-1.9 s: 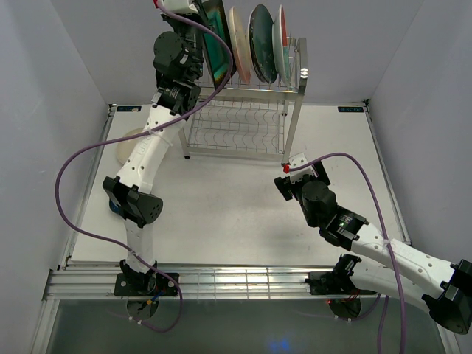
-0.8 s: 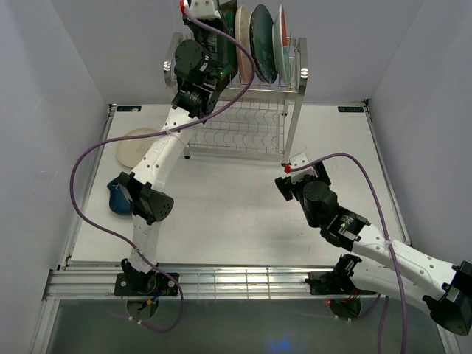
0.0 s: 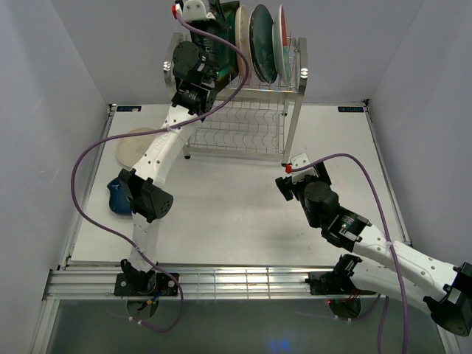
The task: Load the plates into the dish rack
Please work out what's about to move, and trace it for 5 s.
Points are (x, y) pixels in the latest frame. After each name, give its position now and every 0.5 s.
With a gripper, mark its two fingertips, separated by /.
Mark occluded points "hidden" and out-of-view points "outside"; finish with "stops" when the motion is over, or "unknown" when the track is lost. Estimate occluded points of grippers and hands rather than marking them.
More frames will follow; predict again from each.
robot's left gripper: outside (210, 3)/(218, 2) (204, 9)/(210, 7) (199, 18)/(219, 14) (196, 32)/(223, 27) (185, 30)/(213, 22) (197, 38)/(223, 32) (208, 44)/(214, 42) (206, 43)/(208, 43) (215, 42)/(217, 42) (216, 39)/(218, 38)

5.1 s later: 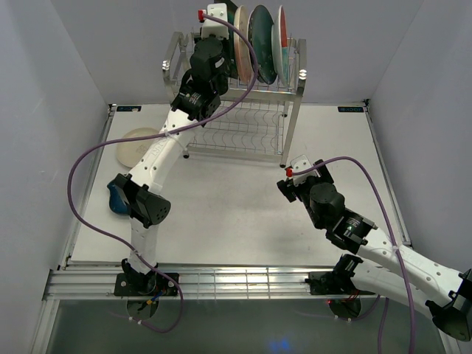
robot's left gripper: (216, 38)/(218, 38) (220, 37)/(222, 37) (225, 37)/(227, 36) (226, 37)/(228, 37) (228, 41)/(230, 41) (231, 44)/(233, 44) (245, 36)/(269, 33) (221, 47)/(252, 40) (186, 99)/(214, 90) (172, 138)/(197, 128) (167, 151)/(189, 141)
robot's right gripper: (288, 177)/(312, 164) (289, 178)/(313, 165) (289, 178)/(313, 165) (289, 178)/(313, 165) (289, 178)/(313, 165) (289, 178)/(313, 165) (289, 179)/(313, 166) (289, 179)/(313, 166) (297, 168)/(322, 157) (294, 159)/(317, 147) (290, 168)/(311, 154)

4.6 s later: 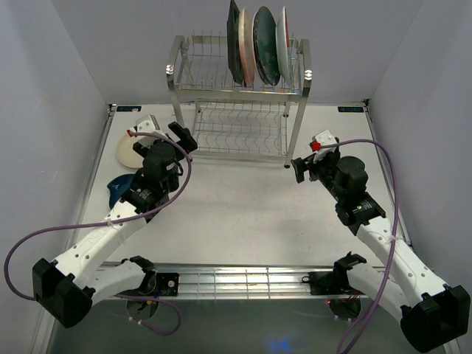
robot's left gripper: (163, 141)/(187, 130) (163, 152)/(186, 141) (152, 162)/(174, 155) (155, 154)/(177, 152) (148, 152)/(170, 155) (143, 154)/(164, 159) (142, 155)/(161, 161) (146, 156)/(161, 161) (153, 159)/(159, 161) (154, 151)/(154, 151) (154, 144)/(154, 144)
robot's right gripper: (292, 159)/(315, 147) (290, 171)/(311, 157) (290, 179)/(310, 163) (287, 184)/(306, 167) (287, 185)/(305, 167) (287, 187)/(304, 169) stops

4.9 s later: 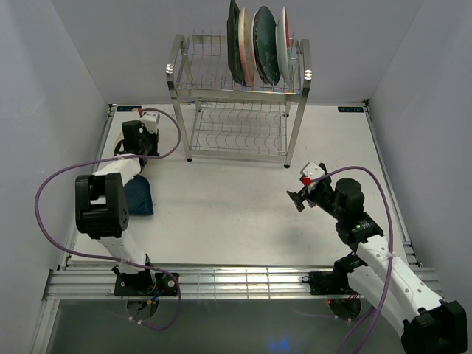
cream round plate: (133, 145) (130, 146) (141, 151) (171, 166) (208, 180) (228, 181) (246, 178) (249, 176) (245, 189) (250, 187) (257, 193)
robot's left gripper: (155, 146)/(155, 146) (151, 131)/(151, 131) (149, 132)/(149, 132) (174, 152)/(174, 152) (208, 167)/(208, 167) (227, 166)/(227, 166) (247, 162)/(247, 162) (251, 162)/(251, 162) (249, 167)/(254, 158) (241, 173)/(249, 163) (216, 179)/(232, 180)
robot's right gripper: (287, 190)/(304, 172) (288, 187)/(305, 168) (286, 189)/(302, 168) (280, 194)/(293, 172) (263, 197)/(276, 175) (249, 204)/(261, 182) (244, 199)/(259, 178) (249, 186)/(259, 175) (261, 175)/(262, 175) (266, 174)/(267, 173) (273, 177)/(274, 175)

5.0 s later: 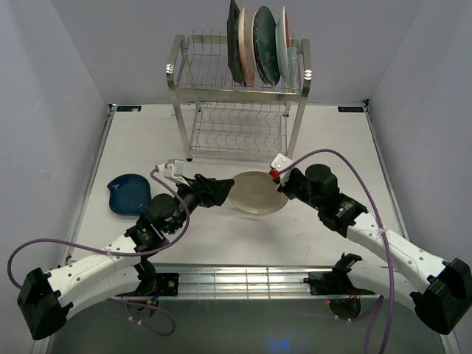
cream round plate: (257, 192) (258, 200) (258, 202) (260, 205) (255, 200) (244, 191) (224, 165) (203, 132) (184, 98) (179, 64) (185, 39)
robot's left gripper: (216, 179)/(232, 180) (218, 180)/(236, 187) (228, 184)/(235, 188) (235, 192)/(235, 192) (229, 190)/(229, 190) (215, 187)/(215, 187) (193, 169)/(193, 169) (172, 143)/(172, 143) (155, 119)/(155, 119) (156, 84)/(156, 84) (164, 59)/(164, 59)
robot's right gripper: (273, 177)/(274, 175) (271, 182)/(272, 180) (270, 183)/(271, 182) (271, 184)/(273, 180) (268, 189)/(279, 171) (278, 174)/(297, 156) (290, 165)/(315, 152) stops

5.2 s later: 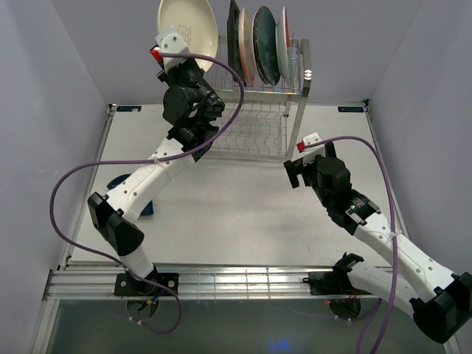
cream round plate: (187, 31) (187, 24) (196, 27) (209, 37) (216, 41) (218, 42) (218, 42) (219, 44) (209, 45) stops
robot's left gripper: (165, 54)/(165, 54) (169, 45)/(169, 45) (177, 44)/(177, 44) (193, 47)/(193, 47) (199, 54)/(199, 54) (203, 56)/(203, 56) (202, 62)/(207, 60) (202, 67)/(213, 62) (207, 71)/(222, 65) (192, 70)/(215, 65) (169, 62)/(192, 53)

